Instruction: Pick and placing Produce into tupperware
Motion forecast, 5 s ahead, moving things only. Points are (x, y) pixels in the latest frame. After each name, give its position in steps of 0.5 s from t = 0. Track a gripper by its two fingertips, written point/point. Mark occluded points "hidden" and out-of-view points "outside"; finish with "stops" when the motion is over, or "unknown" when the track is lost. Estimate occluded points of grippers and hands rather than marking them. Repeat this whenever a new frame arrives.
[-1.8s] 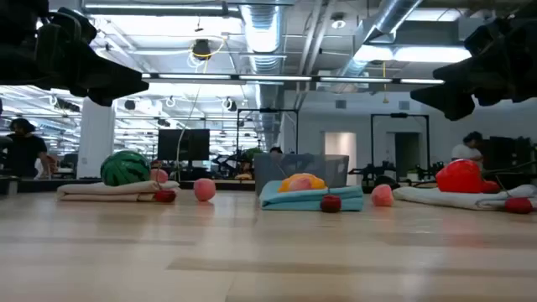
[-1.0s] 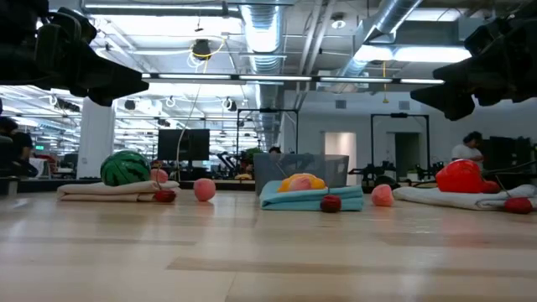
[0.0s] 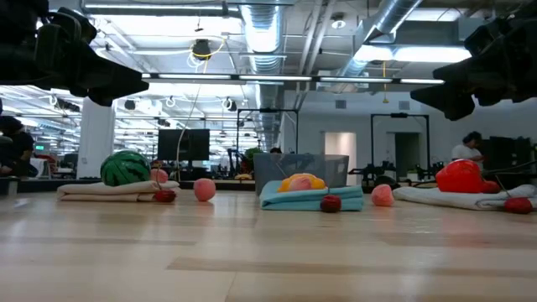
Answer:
robot's left gripper: (148, 88)/(141, 81) (148, 88)/(141, 81) (148, 88)/(141, 81) (148, 88)/(142, 77) (150, 65)/(144, 47) (150, 75)/(148, 57) stops
robot's right gripper: (433, 76)/(411, 96) (433, 76)/(411, 96) (433, 76)/(411, 96) (431, 40)/(411, 76) (430, 15)/(411, 52) (437, 10)/(413, 48) (418, 58)/(406, 91) (390, 62)/(377, 95) (358, 118)/(349, 136) (339, 166)/(332, 173) (338, 174)/(334, 178)

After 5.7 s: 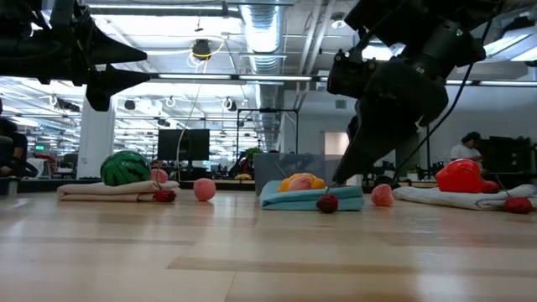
dark red cherry: (327, 203) (325, 203) (323, 204) (321, 204) (310, 186) (298, 168) (291, 128) (304, 128) (306, 142) (304, 155) hidden
robot's right gripper: (337, 178)/(334, 181) (336, 181)/(334, 183) (336, 180)/(334, 182) (339, 182)/(339, 182) (335, 177)/(335, 177) (316, 146)/(316, 146) (303, 106)/(303, 106) (315, 116)/(315, 116) (318, 119)/(318, 119) (311, 141)/(311, 142) (306, 145)/(309, 145)

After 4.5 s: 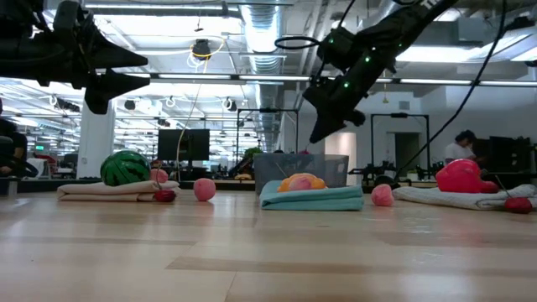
robot's left gripper: (150, 82)/(148, 66) (149, 86)/(148, 70) (149, 85)/(147, 70) (148, 92)/(146, 77) (148, 90)/(147, 74) stops
robot's right gripper: (311, 141)/(311, 142) (306, 145)/(309, 145) (278, 121)/(279, 122) (310, 20)/(308, 25) (386, 36)/(386, 41) (468, 114)/(469, 116) (509, 149)/(510, 148) (508, 161)/(512, 157) (499, 177)/(504, 169) (486, 176)/(493, 169) (499, 188)/(504, 178)

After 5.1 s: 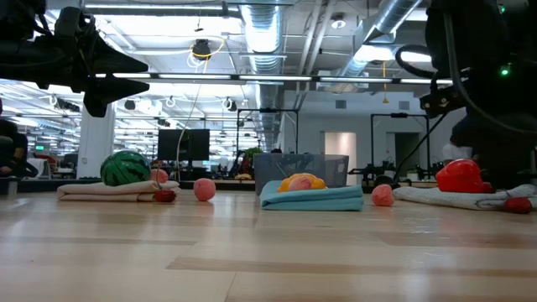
dark red cherry: (518, 205) (518, 205) (511, 197) (501, 183) (436, 159) (360, 141) (333, 138) (319, 138) hidden hidden hidden
robot's right gripper: (501, 190)/(507, 180) (508, 188)/(509, 186) (509, 187)/(509, 187) (497, 168)/(498, 168) (432, 141)/(432, 141) (355, 129)/(355, 129) (319, 118)/(320, 118) (321, 122)/(321, 122) (312, 140)/(314, 140) (287, 32)/(287, 35) outside

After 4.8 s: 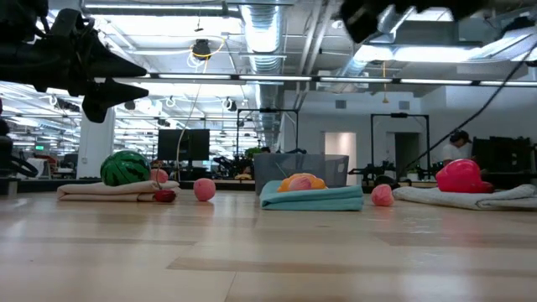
dark red cherry: (164, 195) (164, 195) (164, 195) (164, 195) (164, 195) (164, 195) (164, 195) (163, 195) (173, 190) (193, 174) (246, 128)
robot's left gripper: (148, 93)/(146, 77) (147, 91)/(142, 76) (148, 108)/(142, 96) (186, 109)/(182, 101) (196, 108)/(196, 102) (157, 127)/(156, 121) (155, 168)/(150, 167) (160, 172)/(156, 171) (159, 171)/(158, 171) (191, 148)/(191, 148) (238, 109)/(238, 109)
robot's right gripper: outside outside outside/(469, 1) (485, 18)/(475, 24) (491, 68)/(482, 73) (502, 114)/(492, 118) stops

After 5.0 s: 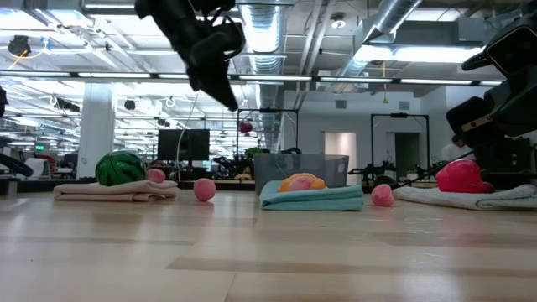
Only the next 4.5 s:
robot's left gripper: (238, 109)/(238, 109) (267, 106)/(267, 106) (283, 112)/(283, 112) (283, 114)/(288, 109) (276, 128)/(277, 123) (273, 139)/(274, 136) (272, 155)/(272, 154) (273, 158)/(273, 159) (275, 172)/(276, 173) (278, 172)/(279, 173)

